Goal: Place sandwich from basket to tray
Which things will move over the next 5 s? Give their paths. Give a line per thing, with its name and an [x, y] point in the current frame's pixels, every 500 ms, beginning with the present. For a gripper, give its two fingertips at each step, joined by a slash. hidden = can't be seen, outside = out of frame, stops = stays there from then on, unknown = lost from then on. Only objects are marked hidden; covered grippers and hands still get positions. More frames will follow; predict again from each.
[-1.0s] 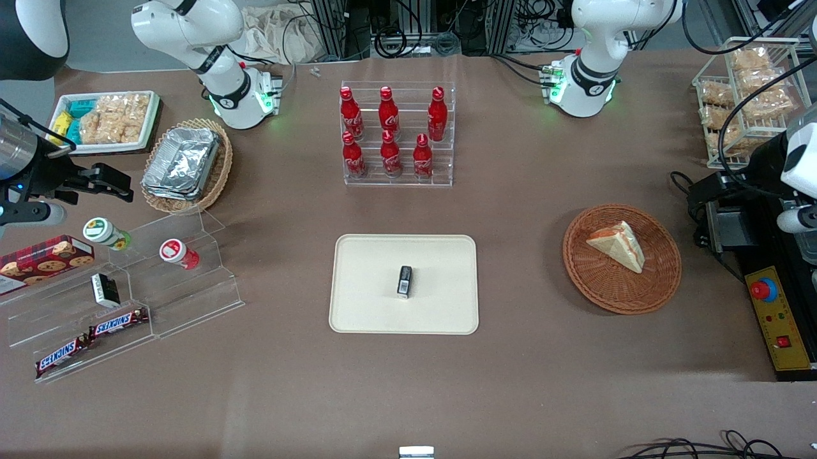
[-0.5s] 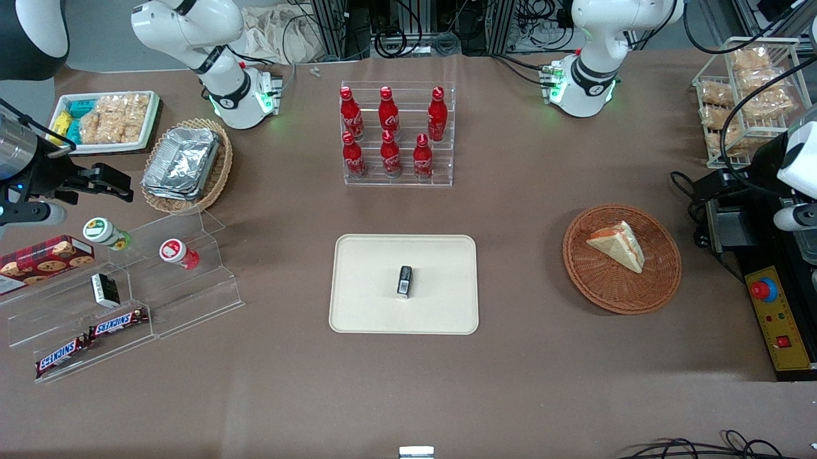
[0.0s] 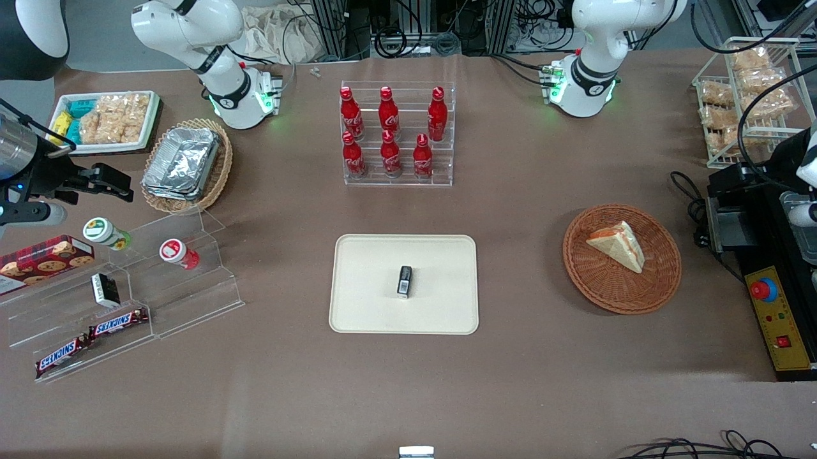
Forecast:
triangular sandwich: [618, 245] [618, 245] [618, 245] [618, 245] [618, 245] [607, 242] [580, 236] [507, 262] [468, 280] stops
gripper: [712, 202]/[764, 197] [686, 217]/[728, 203] [642, 250]/[668, 224] [617, 260]/[635, 232] [614, 255]/[630, 229] [628, 243]/[636, 232] [604, 228]/[611, 223] [494, 249]/[502, 249] [461, 269]/[468, 269] [456, 274]/[476, 275] [518, 270]/[563, 266]

